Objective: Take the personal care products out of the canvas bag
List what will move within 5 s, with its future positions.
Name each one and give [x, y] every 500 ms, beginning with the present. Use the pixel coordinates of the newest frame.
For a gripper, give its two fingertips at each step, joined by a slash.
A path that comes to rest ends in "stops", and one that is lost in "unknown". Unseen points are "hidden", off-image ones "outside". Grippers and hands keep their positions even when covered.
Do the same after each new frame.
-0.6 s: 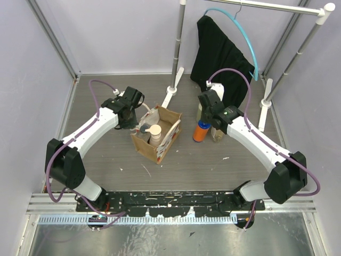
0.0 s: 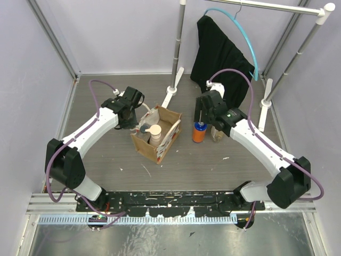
beige pump bottle: [155, 138] [155, 138] [155, 138] [155, 138] [155, 138] [160, 127] [170, 99] [181, 101] [188, 106] [188, 110] [188, 111]
brown canvas bag: [156, 134] [156, 134] [156, 134] [156, 134] [155, 134] [154, 134] [152, 133] stops
left gripper: [132, 129]/[134, 126] [132, 129]/[134, 126] [132, 129]/[134, 126] [132, 129]/[134, 126] [132, 129]/[134, 126] [130, 128]/[132, 126] [123, 128]/[126, 125] stops
right gripper: [196, 121]/[208, 123] [182, 129]/[188, 126] [169, 137]/[167, 129] [158, 143]/[151, 131] [157, 140]/[150, 130] [161, 127]/[155, 119] [169, 98]/[164, 89] [179, 97]/[173, 94] [188, 100]/[180, 98] [181, 104]/[172, 104] [171, 106]/[161, 106]

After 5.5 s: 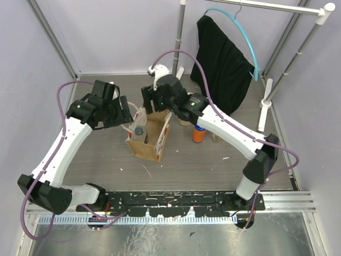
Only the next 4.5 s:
clear bottle with dark cap: [140, 137] [140, 137] [140, 137] [140, 137] hidden [143, 122] [173, 85] [172, 108] [173, 114] [174, 115]
left gripper: [131, 122]/[128, 110] [143, 133]/[141, 119] [136, 131]/[135, 117] [132, 128]/[130, 115] [131, 128]/[131, 116] [131, 128]/[130, 116] [128, 130]/[129, 125] [127, 131]/[128, 127] [127, 130]/[129, 126] [129, 128]/[128, 117]
right gripper: [159, 111]/[148, 113] [163, 122]/[152, 124] [161, 124]/[149, 126] [148, 134]/[137, 136] [142, 136]/[134, 135] [145, 115]/[137, 114] [176, 79]/[167, 77] [175, 99]/[166, 99] [177, 104]/[164, 104] [178, 102]/[163, 102]

